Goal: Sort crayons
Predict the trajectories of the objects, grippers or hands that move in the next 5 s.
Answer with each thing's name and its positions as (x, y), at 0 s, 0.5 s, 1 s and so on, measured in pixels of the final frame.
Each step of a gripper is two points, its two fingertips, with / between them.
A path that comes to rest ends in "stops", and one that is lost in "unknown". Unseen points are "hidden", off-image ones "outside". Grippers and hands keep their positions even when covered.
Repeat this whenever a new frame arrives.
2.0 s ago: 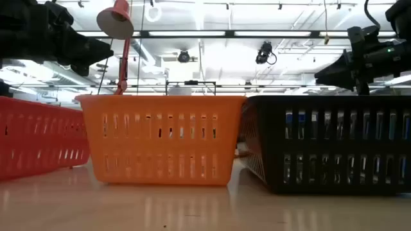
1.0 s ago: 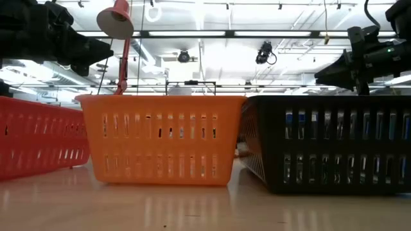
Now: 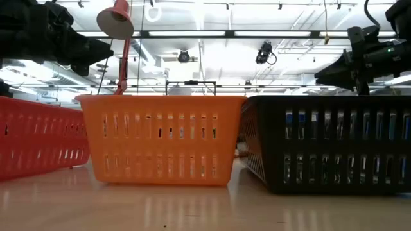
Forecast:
robot's left gripper: (113, 52)/(110, 46) (113, 52)/(110, 46) (113, 40)/(109, 34) (108, 14)/(103, 4) (106, 8)/outside (122, 35)/(119, 26) (140, 58)/(140, 50) stops
robot's right gripper: (315, 77)/(316, 81) (315, 77)/(316, 81) (315, 77)/(316, 81) (313, 53)/(313, 58) (294, 58)/(293, 62) (252, 74)/(253, 77) (236, 126)/(237, 126) (233, 140)/(230, 137) (242, 153)/(234, 149) (241, 156)/(236, 154) (241, 153)/(240, 153)

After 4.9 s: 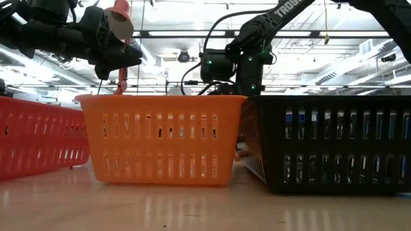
robot's left gripper: (142, 61)/(143, 54) (143, 52)/(144, 46) (143, 28)/(143, 23) (140, 17)/(140, 11) (141, 22)/(141, 14) (142, 26)/(142, 18) stops
robot's right gripper: (241, 155)/(241, 155) (243, 127)/(243, 127) (306, 74)/(307, 75) outside outside outside (362, 110)/(371, 108) (362, 147)/(372, 147) (364, 162)/(373, 161) (366, 159)/(366, 159) (289, 107)/(289, 108)

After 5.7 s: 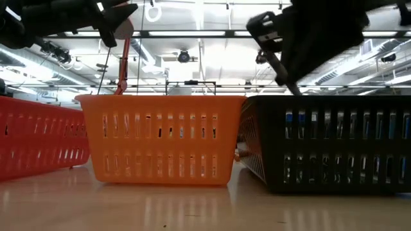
black crayon: (283, 74) hidden (302, 162) stops
orange crayon: hidden hidden hidden hidden hidden hidden hidden hidden (166, 65) (159, 56) (175, 50)
robot's left gripper: (138, 5)/outside (143, 14)/(140, 2) (160, 77)/(162, 70) (174, 120)/(176, 118) (175, 145)/(178, 146) (170, 158)/(171, 158) (165, 146)/(166, 146) (175, 99)/(176, 98) (167, 67)/(168, 63) (160, 57)/(162, 53) (179, 52)/(182, 48)
robot's right gripper: (288, 83)/(284, 83) (294, 99)/(273, 91) (286, 105)/(279, 103) (294, 122)/(292, 119) (282, 111)/(280, 110) (276, 104)/(274, 103) (261, 92)/(261, 91) (260, 94)/(260, 94) (261, 97)/(261, 97) (258, 92)/(258, 93) (258, 81)/(258, 82)

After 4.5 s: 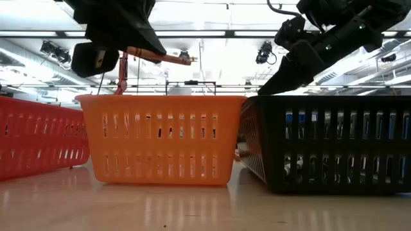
orange crayon: (159, 56) (175, 50) (185, 99) (191, 130) (199, 170) stops
robot's left gripper: (160, 57)/(162, 53) (179, 52)/(182, 48) (179, 106)/(183, 104) (193, 121)/(202, 117) (200, 107)/(215, 100) (187, 91)/(193, 90) (142, 114)/(144, 116) (105, 124)/(109, 126) (104, 147)/(118, 150) (102, 154)/(114, 157) (104, 157)/(106, 157)
robot's right gripper: (258, 92)/(258, 93) (258, 81)/(258, 82) (271, 85)/(269, 86) (281, 87)/(276, 88) (286, 89)/(278, 89) (295, 86)/(285, 88) (295, 106)/(287, 107) (291, 101)/(283, 101) (298, 97)/(289, 98) stops

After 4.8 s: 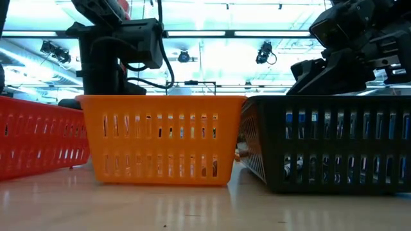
red crayon: hidden hidden hidden (137, 85) (140, 62) (134, 52) (116, 37) (87, 17) (52, 21) (25, 47) (18, 77)
robot's left gripper: (104, 156)/(109, 158) (103, 157)/(104, 158) (110, 146)/(111, 147) (131, 95)/(132, 94) (137, 61)/(138, 60) (133, 54)/(134, 53) (115, 38)/(116, 37) (85, 18)/(86, 17) (44, 19)/(46, 18) (11, 45)/(14, 44) outside

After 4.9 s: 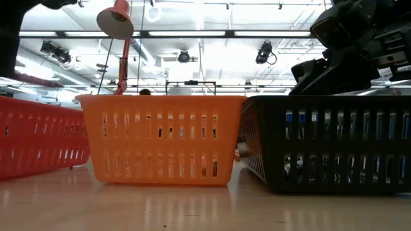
red crayon: (18, 77) hidden hidden hidden hidden (19, 162) stops
robot's left gripper: outside outside outside outside outside (41, 92)/(50, 92) (99, 102)/(106, 102) (133, 107)/(139, 108) (162, 108)/(165, 109) (176, 110)/(177, 111) (184, 113)/(183, 115)

